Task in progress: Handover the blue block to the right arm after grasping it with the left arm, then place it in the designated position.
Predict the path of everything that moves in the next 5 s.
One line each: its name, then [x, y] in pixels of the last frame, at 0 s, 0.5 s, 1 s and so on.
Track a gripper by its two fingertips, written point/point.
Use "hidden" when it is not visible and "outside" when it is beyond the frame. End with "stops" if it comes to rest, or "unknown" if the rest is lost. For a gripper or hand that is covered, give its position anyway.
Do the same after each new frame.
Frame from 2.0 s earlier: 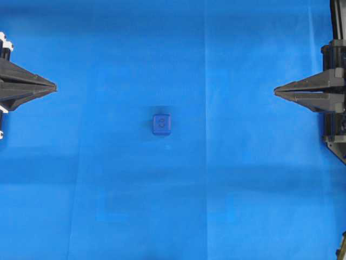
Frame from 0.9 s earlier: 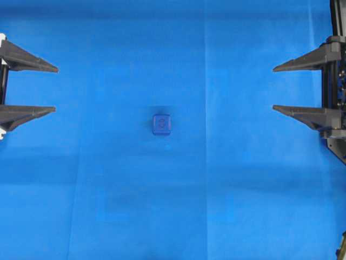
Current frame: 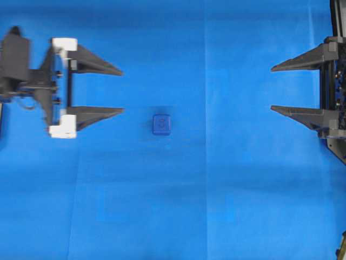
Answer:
robot's left gripper: [120, 68]/[119, 115] [183, 68]/[184, 115] [182, 74]/[184, 118] [178, 84]/[180, 125] [173, 87]/[174, 128] [173, 89]/[174, 130] [173, 89]/[174, 130] [173, 89]/[174, 130] [172, 96]/[173, 134] [170, 104]/[171, 139] [165, 109]/[166, 143]
robot's right gripper: [278, 113]/[275, 63] [278, 113]/[275, 63] [278, 113]/[275, 63] [278, 113]/[275, 63] [278, 113]/[275, 63] [277, 113]/[275, 64] [277, 113]/[275, 63] [277, 114]/[274, 64] [272, 115]/[270, 66] stops

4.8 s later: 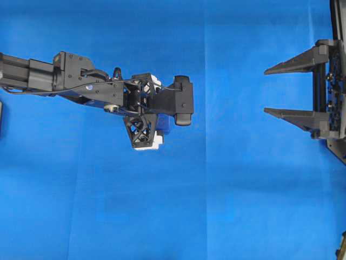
blue block: [162, 125] [162, 125] [161, 121] [157, 125] [154, 116] [150, 107] [149, 106] [150, 106] [150, 106] [155, 101] [145, 97]
robot's left gripper: [166, 108]/[167, 142] [167, 109]/[168, 142] [163, 117]/[165, 136] [161, 120]/[162, 139] [163, 113]/[164, 135] [157, 100]/[157, 125] [157, 99]/[157, 124] [158, 99]/[158, 124] [158, 99]/[158, 124] [163, 96]/[163, 122] [151, 87]/[150, 114]

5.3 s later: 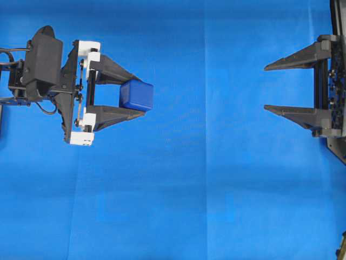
robot's right gripper: [270, 113]/[268, 63] [269, 113]/[267, 63] [268, 119]/[268, 66] [266, 119]/[272, 80] [264, 115]/[272, 85] [264, 116]/[272, 85] [264, 115]/[271, 85] [256, 117]/[261, 87] [215, 119]/[213, 88] [162, 123]/[152, 95] [139, 122]/[124, 97]

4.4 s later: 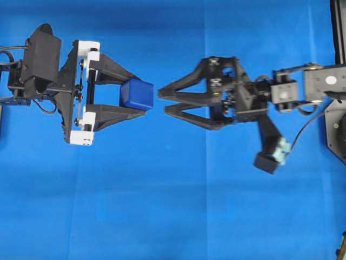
blue block: [136, 95] [136, 96] [136, 97] [136, 98] [137, 99] [137, 98] [175, 98] [201, 96] [210, 96] [217, 96] [219, 97]
robot's left gripper: [146, 86]/[144, 112] [146, 86]/[144, 113] [145, 87]/[144, 114] [145, 90]/[144, 117] [147, 91]/[145, 118] [150, 83]/[147, 131] stops
robot's right gripper: [168, 123]/[160, 95] [139, 123]/[124, 97] [135, 115]/[126, 100] [134, 112]/[125, 98] [134, 112]/[125, 98] [134, 110]/[125, 97] [173, 113]/[166, 100] [204, 109]/[199, 95] [205, 111]/[201, 88] [212, 112]/[211, 85] [213, 112]/[212, 86]

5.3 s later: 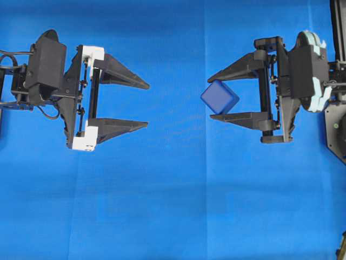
blue block: [220, 97] [220, 97] [221, 98] [228, 101] [234, 103] [234, 103] [223, 107] [201, 115] [177, 123] [157, 129] [157, 129]
robot's right gripper: [213, 112]/[212, 86] [213, 112]/[212, 86] [214, 112]/[213, 87] [225, 116]/[225, 92] [227, 116]/[227, 93] [227, 117]/[227, 94] [218, 120]/[218, 97] [183, 136]/[183, 115] [159, 142]/[160, 123] [149, 142]/[150, 124] [150, 142]/[150, 124]

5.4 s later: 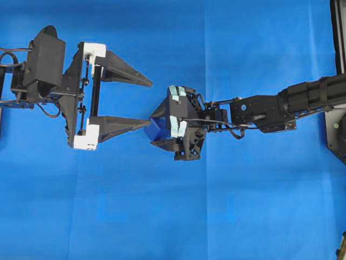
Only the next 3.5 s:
blue block: [157, 129] [167, 128] [170, 127] stops
robot's right gripper: [151, 142]/[152, 124] [154, 147]/[156, 117] [163, 142]/[165, 109] [190, 126]/[191, 87] [218, 116]/[218, 74] [215, 117]/[214, 75] [217, 121]/[214, 79] [217, 121]/[214, 79]

